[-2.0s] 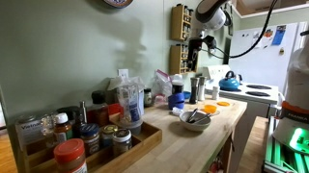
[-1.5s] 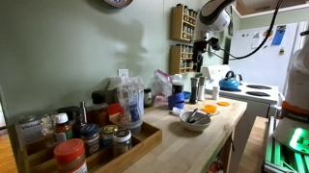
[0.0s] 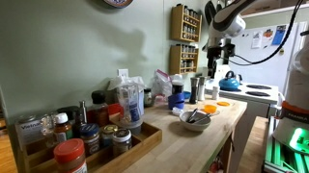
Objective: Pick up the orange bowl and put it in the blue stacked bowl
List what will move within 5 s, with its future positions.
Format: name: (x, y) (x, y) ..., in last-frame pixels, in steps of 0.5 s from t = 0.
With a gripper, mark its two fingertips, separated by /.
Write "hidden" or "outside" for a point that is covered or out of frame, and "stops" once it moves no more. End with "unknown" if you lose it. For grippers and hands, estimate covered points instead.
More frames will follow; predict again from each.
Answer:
gripper: (212, 79)/(210, 77) (212, 79)/(210, 77) (212, 79)/(210, 77) (214, 86)/(212, 85) (211, 89)/(207, 90) (213, 93)/(210, 94) (215, 98)/(211, 100) (215, 100)/(211, 101) (214, 104)/(211, 105) (213, 107)/(213, 107) (212, 106)/(211, 106)

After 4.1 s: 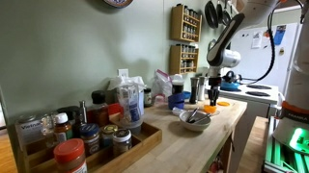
small orange bowl: (210, 109) (209, 109) (209, 110) (209, 110) (209, 111) (207, 106) (203, 97) (195, 88) (184, 82) (175, 81) hidden
gripper: (214, 105)/(212, 106) (213, 107)/(213, 107) (212, 105)/(210, 105) (213, 106)/(210, 106) (212, 109)/(211, 109) (210, 107)/(210, 107) (204, 96)/(204, 96) (202, 91)/(202, 91) (186, 82)/(186, 82) (178, 82)/(178, 82) (180, 91)/(180, 91)

